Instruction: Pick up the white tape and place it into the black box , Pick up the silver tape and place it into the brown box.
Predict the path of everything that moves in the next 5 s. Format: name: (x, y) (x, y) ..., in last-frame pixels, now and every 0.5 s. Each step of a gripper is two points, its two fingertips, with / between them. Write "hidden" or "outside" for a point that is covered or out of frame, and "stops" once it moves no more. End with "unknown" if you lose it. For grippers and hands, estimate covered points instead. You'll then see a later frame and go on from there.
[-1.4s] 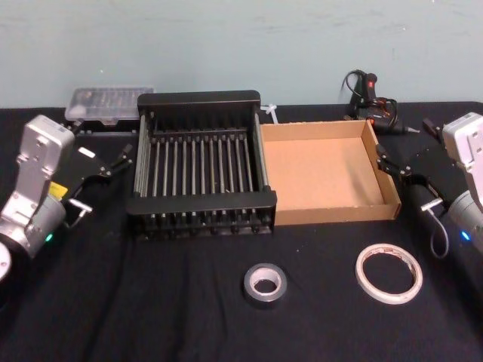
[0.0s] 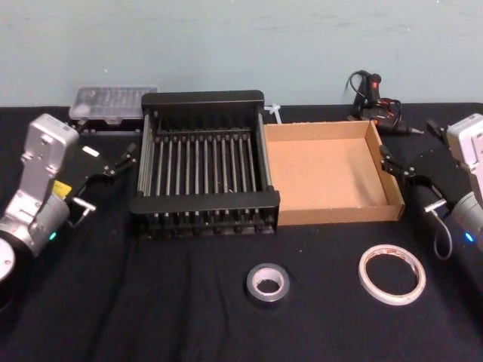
robot's right gripper: (383, 146)/(427, 124) (383, 146)/(427, 124) (391, 152)/(436, 132) (389, 167)/(434, 146) (395, 190)/(440, 168) (402, 219)/(446, 197) (402, 247)/(444, 228) (394, 258)/(435, 240) (391, 261)/(430, 243) stops

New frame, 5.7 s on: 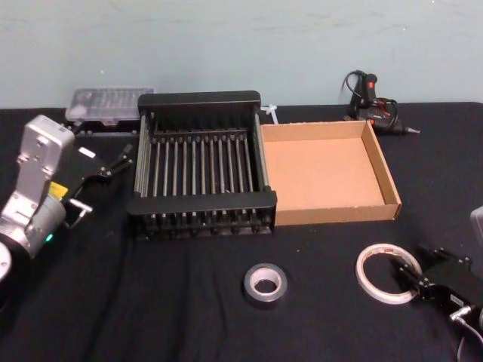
white tape roll: (389, 274) (390, 275) (390, 275) (388, 264) (390, 244) (385, 233) (365, 207) (338, 179) (309, 152) (284, 134) (256, 125)
robot's right gripper: (399, 260)/(422, 250) (410, 257)/(416, 255) (411, 256)/(415, 254) (408, 248)/(413, 246) (410, 226)/(415, 224) (407, 215)/(412, 213) (387, 191)/(392, 189) (360, 162)/(364, 160) (331, 136)/(335, 134) (305, 115)/(310, 113) (278, 106)/(283, 104)

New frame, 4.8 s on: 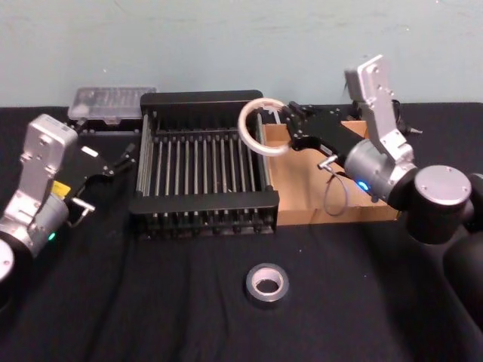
white tape roll: (266, 127) (241, 123) (227, 125) (212, 127) (215, 140) (217, 152) (219, 162) stops
robot's right gripper: (288, 109)/(292, 107) (265, 104)/(269, 102) (245, 105)/(249, 102) (232, 108)/(235, 105) (233, 107)/(236, 105) (226, 110)/(241, 100) (218, 116)/(249, 95) (221, 118)/(255, 96) (236, 124)/(272, 103) (252, 135)/(288, 113) (267, 147)/(305, 124)

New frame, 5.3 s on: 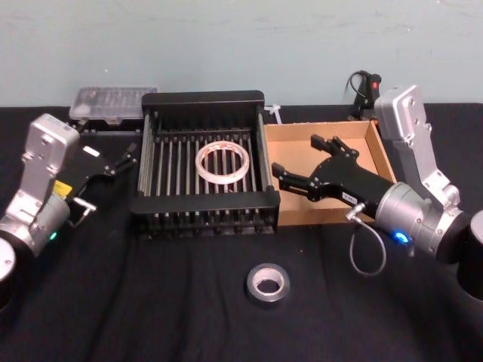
robot's right gripper: (273, 164)/(310, 140) (276, 189)/(311, 163) (273, 221)/(306, 193) (270, 244)/(301, 213) (265, 261)/(295, 228) (263, 272)/(292, 239) (262, 275)/(291, 243) stops

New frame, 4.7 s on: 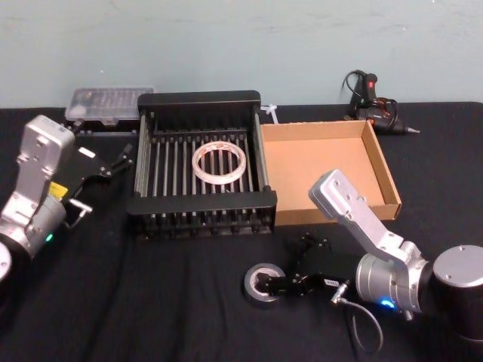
silver tape roll: (265, 285) (265, 285) (266, 283) (274, 278) (271, 278) (266, 266) (268, 240) (272, 219) (283, 196) (299, 176) (313, 164)
robot's right gripper: (262, 276)/(291, 244) (262, 275)/(291, 244) (267, 269)/(285, 249) (275, 263)/(281, 256) (275, 262)/(280, 257) (269, 252)/(274, 247) (269, 229)/(274, 224) (277, 204)/(282, 199) (290, 183)/(296, 179) (311, 161)/(317, 158) (330, 151)/(336, 149)

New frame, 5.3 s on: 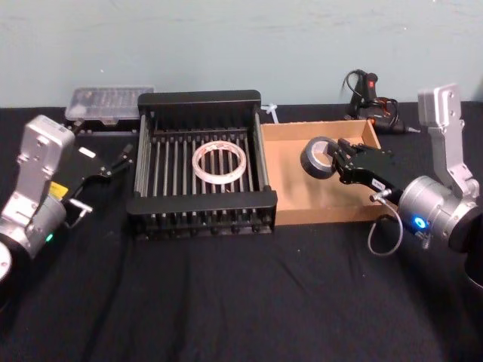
silver tape roll: (321, 158) (319, 154) (317, 158) (317, 162) (321, 167) (324, 170) stops
robot's right gripper: (334, 146)/(341, 145) (333, 142)/(339, 140) (328, 148)/(334, 146) (327, 149)/(334, 147) (318, 151)/(341, 144) (310, 153)/(347, 141) (321, 152)/(361, 140) (317, 153)/(359, 142) (316, 159)/(359, 148) stops

